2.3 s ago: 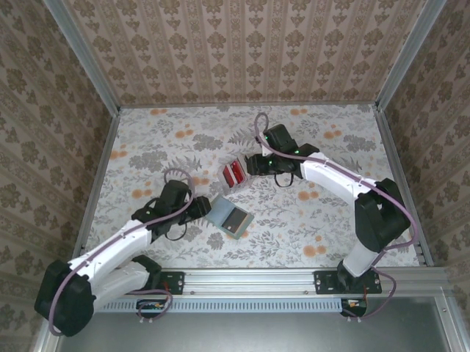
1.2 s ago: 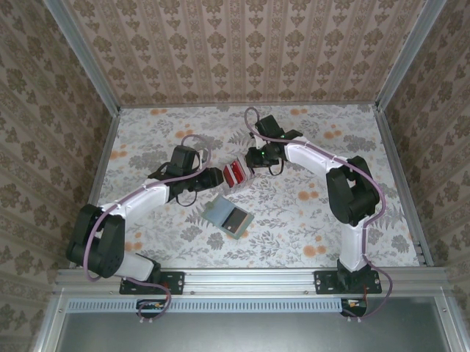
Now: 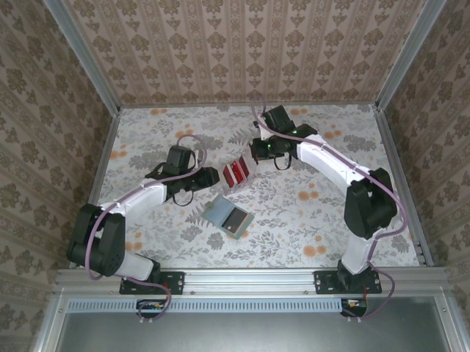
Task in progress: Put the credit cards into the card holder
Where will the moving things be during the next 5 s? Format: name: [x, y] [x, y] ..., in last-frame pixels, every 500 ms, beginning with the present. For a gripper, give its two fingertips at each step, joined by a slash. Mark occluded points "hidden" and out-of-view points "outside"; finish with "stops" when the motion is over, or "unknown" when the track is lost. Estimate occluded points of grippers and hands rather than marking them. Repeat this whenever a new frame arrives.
green card holder with clear sleeves: [228, 216] [228, 216] [228, 217] [229, 220] [230, 222] [230, 223] [232, 224] stops
white credit card with black stripe: [254, 153] [246, 190] [238, 219] [237, 216] [233, 218] [229, 220] [226, 221] stops
robot's left gripper: [210, 181]/[218, 178] [212, 190]/[219, 188] [210, 203]/[217, 201] [204, 216]/[208, 215] [204, 217]/[207, 216] [208, 216]/[208, 216] stops
robot's right gripper: [254, 153]/[254, 153] [251, 191]/[251, 191] [240, 217]/[240, 217] [240, 212]/[241, 212] [236, 215]/[236, 215] [231, 217]/[232, 217] [235, 219]/[235, 219] [230, 221]/[230, 221] [228, 221]/[233, 221] [239, 219]/[241, 219] [234, 223]/[235, 222]

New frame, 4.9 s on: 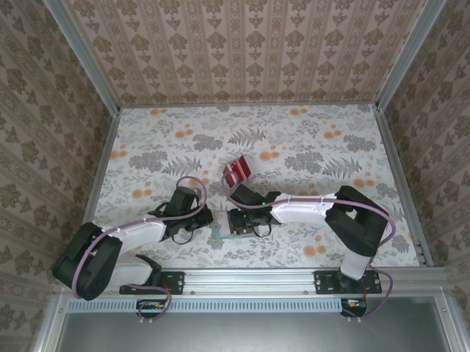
green card holder with clear sleeves: [234, 224] [234, 224] [235, 224] [235, 224] [235, 224] [236, 224] [240, 219] stops
white credit card with black stripe: [225, 223] [223, 224] [225, 224] [225, 224] [225, 224] [227, 224] [231, 218] stops
robot's left gripper: [211, 217]/[211, 217] [211, 217]/[211, 217] [209, 219]/[212, 218] [205, 219]/[216, 216] [209, 229]/[225, 229] [212, 227]/[216, 227] [217, 216]/[217, 216] stops

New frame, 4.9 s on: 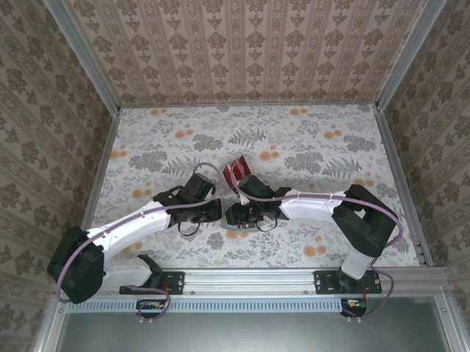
robot's right gripper: [228, 220]/[236, 219] [235, 219]/[239, 219] [239, 220]/[243, 219] [236, 219]/[238, 218] [236, 217]/[241, 216] [230, 214]/[239, 212] [228, 218]/[238, 216] [227, 218]/[238, 217] [229, 218]/[236, 217] [232, 216]/[234, 216] [239, 212]/[241, 212]

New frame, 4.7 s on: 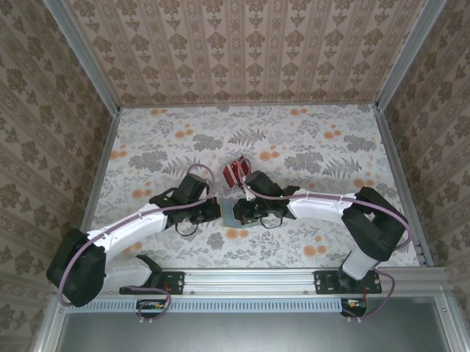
robot's left gripper: [219, 213]/[219, 213] [212, 218]/[212, 218] [205, 220]/[209, 219] [208, 216]/[209, 216] [210, 212]/[210, 212] stops
robot's right gripper: [235, 214]/[237, 214] [244, 212]/[247, 212] [258, 215]/[265, 215] [229, 212]/[237, 210] [220, 213]/[230, 211] [217, 216]/[228, 213] [219, 215]/[224, 214] [225, 214]/[227, 213] [234, 213]/[237, 213] [221, 215]/[229, 214] [217, 216]/[225, 214]

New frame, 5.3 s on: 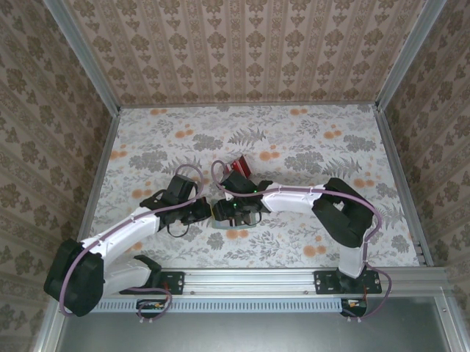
green card holder with clear sleeves: [234, 214] [233, 214] [232, 214] [232, 214] [232, 213] [232, 213] [231, 213] [230, 214] [228, 215] [226, 215] [224, 215]
robot's left gripper: [209, 212]/[209, 212] [209, 212]/[209, 212] [210, 212]/[210, 211] [211, 212]/[211, 212] [211, 209]/[212, 209] [212, 208]/[212, 208] [212, 206]/[212, 206] [208, 210]/[209, 210] [202, 217]/[202, 216] [196, 219]/[196, 219] [196, 219]/[196, 219]
robot's right gripper: [216, 215]/[225, 213] [218, 215]/[223, 214] [216, 215]/[226, 213] [215, 216]/[227, 215] [215, 214]/[228, 214] [215, 214]/[223, 213] [217, 214]/[218, 214] [223, 216]/[223, 216] [225, 215]/[225, 215] [234, 212]/[234, 212] [239, 215]/[240, 215]

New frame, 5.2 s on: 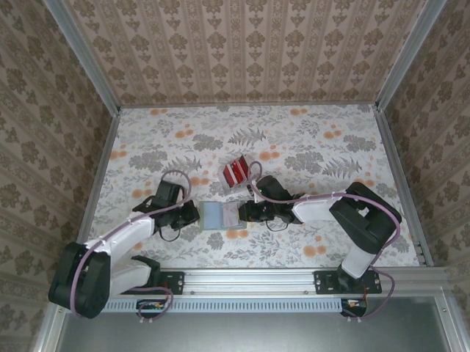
green card holder with clear sleeves: [223, 216] [220, 210] [218, 209] [216, 210] [214, 211] [213, 212] [213, 212] [213, 212] [215, 212] [217, 211] [219, 211]
robot's left gripper: [197, 216]/[197, 216] [205, 197]/[205, 197] [205, 202]/[205, 202] [202, 207]/[202, 207] [193, 216]/[193, 216] [190, 221]/[190, 221] [190, 221]/[190, 221] [191, 221]/[191, 221] [192, 220]/[192, 220] [192, 219]/[193, 219] [188, 219]/[196, 215]
robot's right gripper: [238, 216]/[241, 216] [240, 218]/[243, 218] [234, 204]/[238, 204] [219, 206]/[224, 205] [218, 210]/[224, 210] [219, 211]/[227, 210] [221, 210]/[229, 210] [218, 213]/[227, 212] [201, 214]/[210, 213] [197, 213]/[206, 211] [213, 206]/[222, 205]

